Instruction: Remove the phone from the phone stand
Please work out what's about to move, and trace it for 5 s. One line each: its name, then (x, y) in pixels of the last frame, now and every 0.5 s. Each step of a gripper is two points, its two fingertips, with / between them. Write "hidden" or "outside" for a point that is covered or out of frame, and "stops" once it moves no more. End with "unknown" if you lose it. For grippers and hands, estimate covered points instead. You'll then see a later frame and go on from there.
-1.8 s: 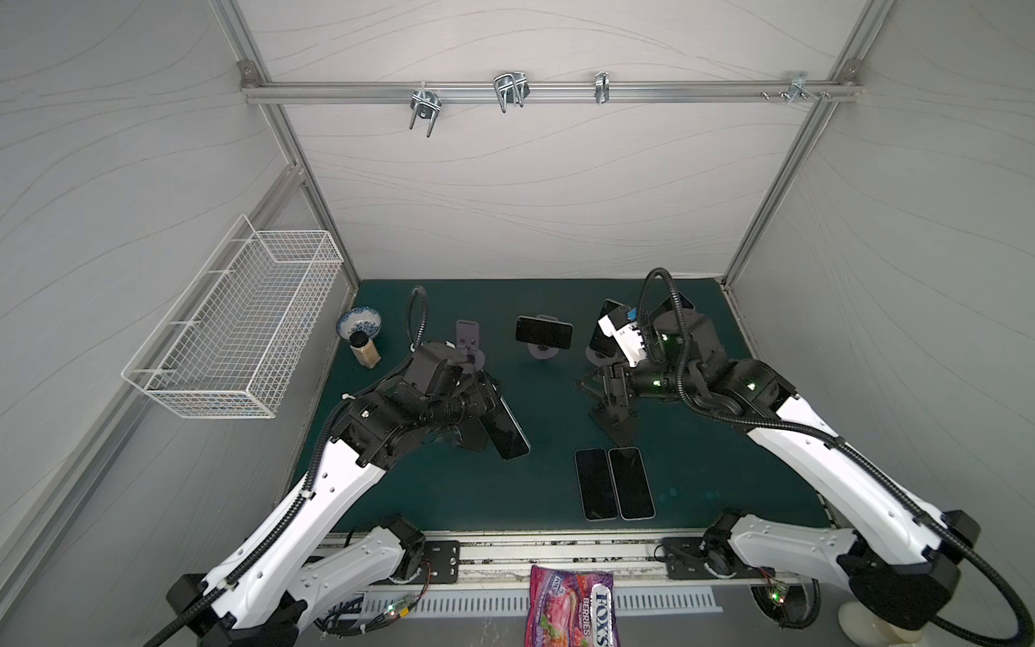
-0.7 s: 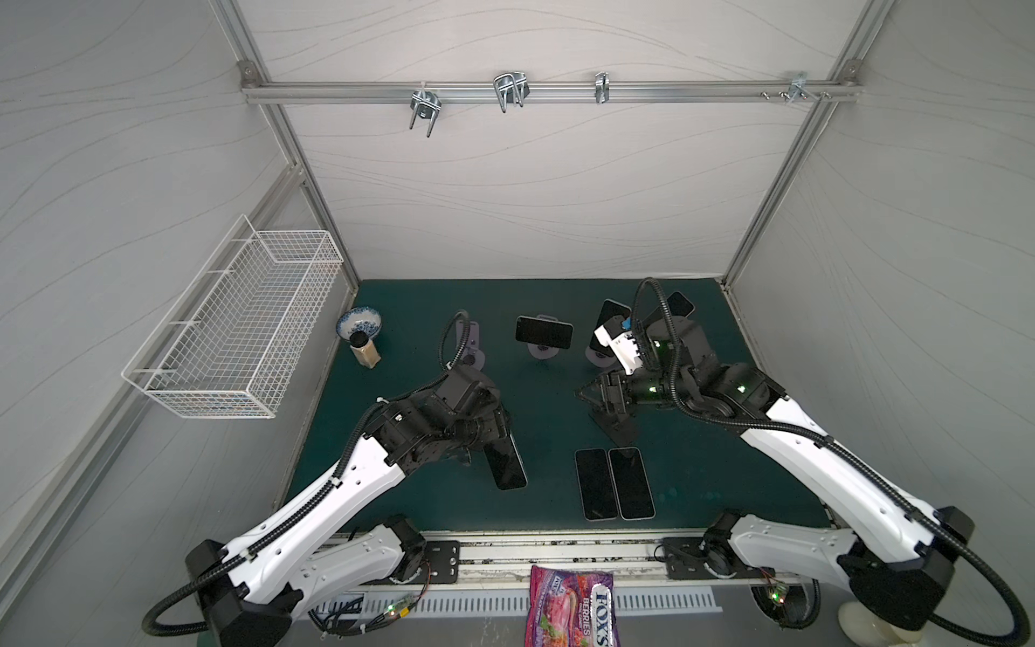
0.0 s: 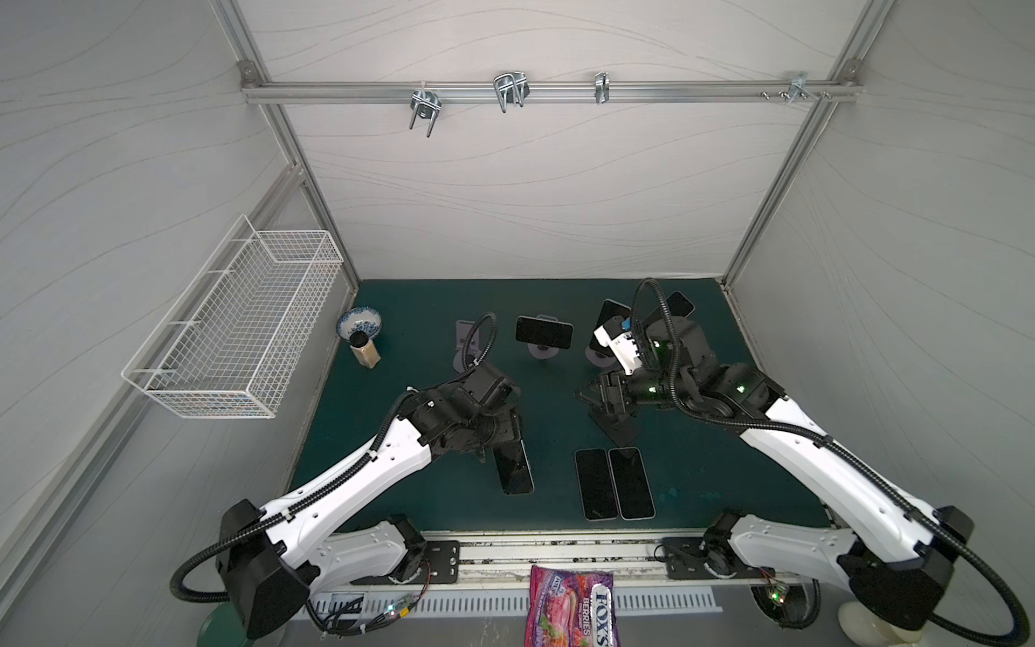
black smartphone: (513, 463) (514, 458) (523, 468) (537, 478) (539, 488) (540, 488) (544, 491) (548, 493) (553, 495) (559, 493) (561, 490)
left gripper: (493, 448)/(522, 440) (496, 443)/(527, 438) (504, 449)/(536, 445) (522, 455)/(556, 454) (534, 460)/(567, 465) (534, 456)/(569, 461) (534, 468)/(570, 472) (535, 480)/(570, 483) (536, 490)/(572, 491) (539, 490)/(574, 489) (540, 483)/(572, 479)
right gripper: (595, 421)/(581, 391) (597, 422)/(582, 393) (601, 426)/(586, 399) (605, 431)/(591, 405) stops

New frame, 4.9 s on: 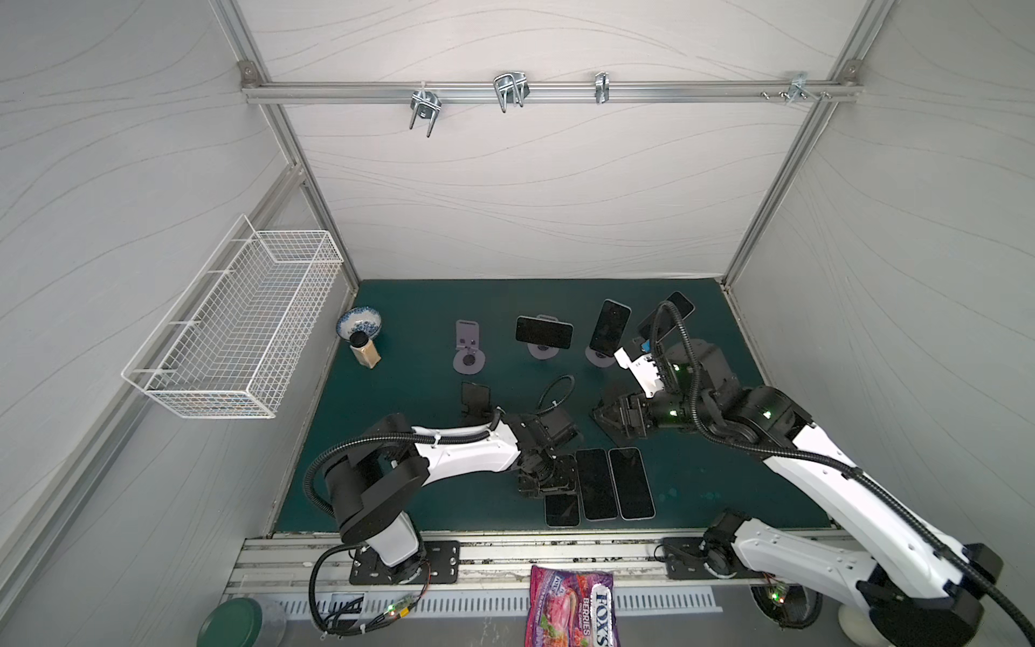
left gripper: (542, 488)/(576, 487) (532, 459)/(556, 446) (522, 429)/(537, 405) (513, 400)/(517, 364) (505, 408)/(511, 373) (496, 417)/(505, 381) stops
right gripper: (606, 435)/(592, 409) (611, 410)/(600, 383) (615, 386)/(608, 357) (619, 361)/(616, 332) (618, 357)/(615, 328) (617, 353)/(614, 324) (616, 349)/(613, 320) (611, 399)/(604, 372) (606, 414)/(598, 389) (604, 410)/(597, 387) (618, 405)/(612, 386)

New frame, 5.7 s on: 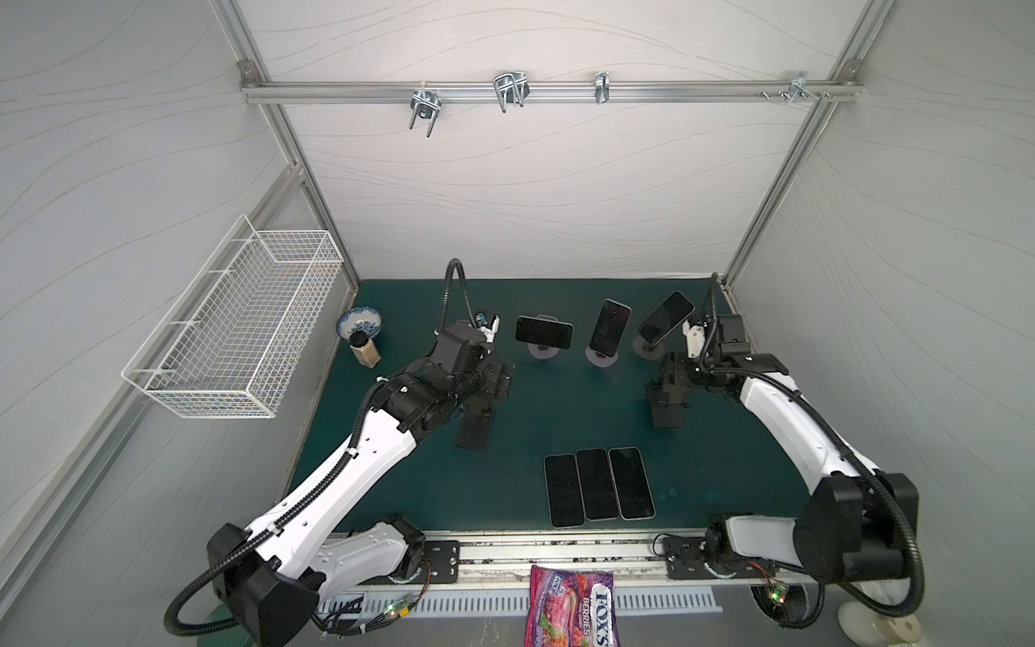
black folding phone stand: (666, 400) (718, 377) (717, 365) stops
left gripper: (505, 398)/(514, 367) (560, 404)/(576, 375) (568, 409)/(585, 381) (570, 410)/(587, 382) (570, 408)/(586, 381) (561, 395)/(575, 368) (556, 375)/(572, 349) (554, 364)/(572, 338) stops
right gripper: (658, 401)/(653, 383) (710, 377)/(710, 359) (708, 365)/(709, 348) (707, 356)/(709, 335) (715, 341)/(719, 316) (713, 321)/(718, 292) (665, 323)/(669, 291) (618, 331)/(620, 300) (602, 332)/(606, 303) (592, 330)/(606, 311) (590, 327)/(617, 323)

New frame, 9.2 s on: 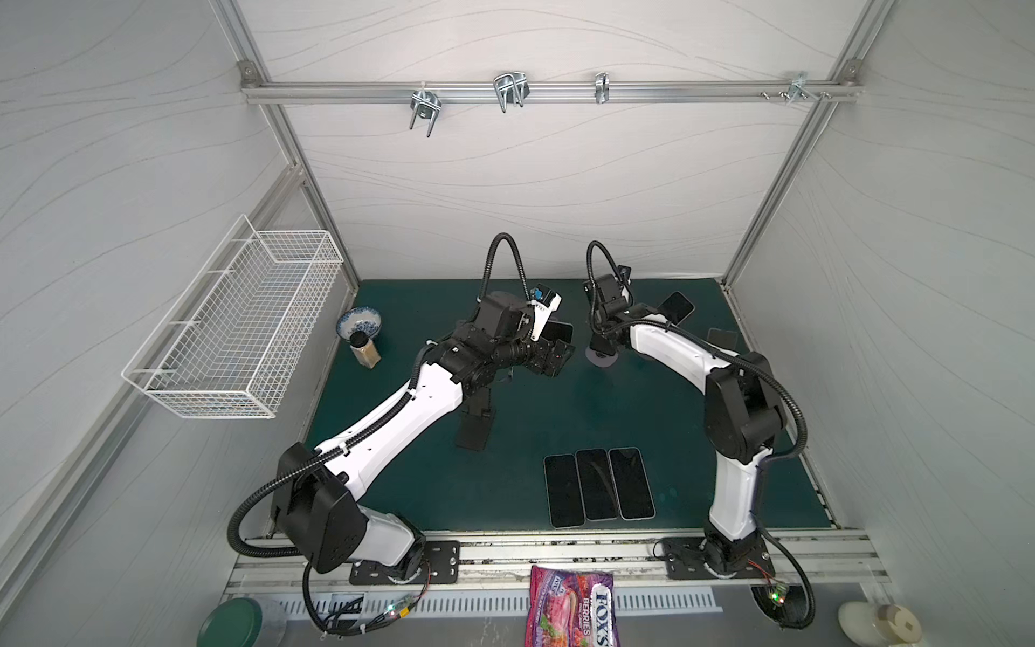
black smartphone: (610, 325) (614, 320) (618, 316) (623, 315) (635, 333) (638, 361) (637, 384) (631, 400) (625, 402) stops
right gripper: (597, 320)/(626, 327) (600, 314)/(630, 320) (604, 309)/(634, 314) (609, 307)/(640, 311) (620, 321)/(651, 325) (624, 345)/(656, 350) (621, 366)/(655, 370) (615, 380)/(649, 384) (609, 383)/(643, 385) stops

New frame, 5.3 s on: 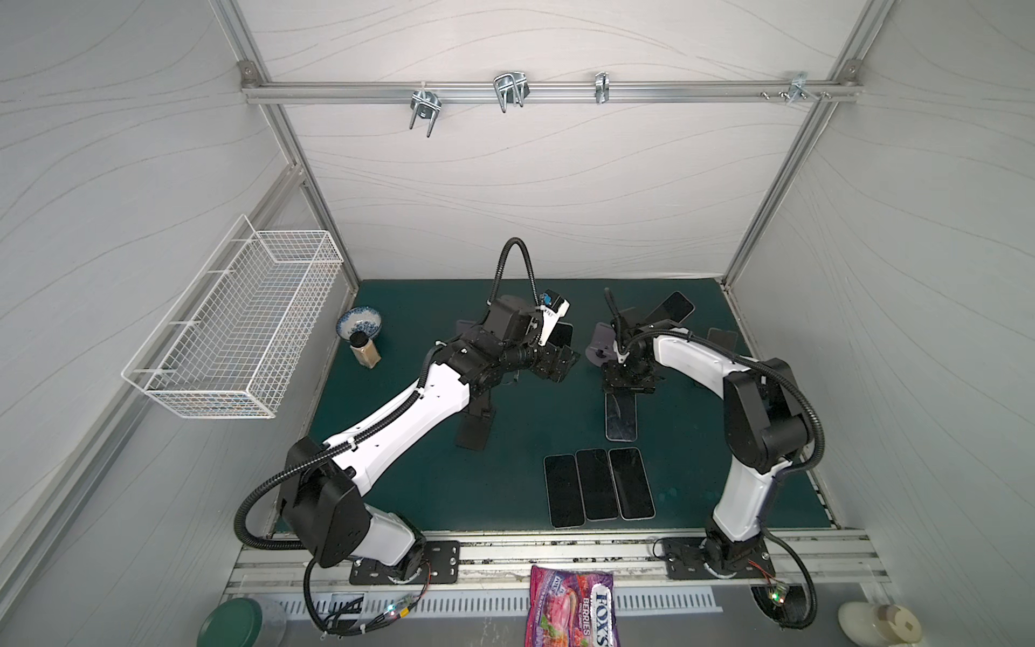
left gripper: (561, 382)/(579, 356) (561, 382)/(579, 356) (561, 382)/(579, 356) (561, 382)/(578, 356) (561, 382)/(577, 356) (561, 382)/(577, 356) (561, 382)/(577, 356) (561, 382)/(577, 356) (561, 382)/(577, 355) (558, 380)/(573, 353) (547, 371)/(559, 342)
right gripper: (603, 390)/(637, 391) (603, 391)/(636, 391) (602, 391)/(636, 391) (600, 393)/(634, 392) (598, 395)/(632, 393) (597, 395)/(631, 393) (595, 395)/(631, 393) (594, 393)/(633, 391) (596, 384)/(635, 385) (597, 377)/(633, 378) (591, 371)/(611, 365)

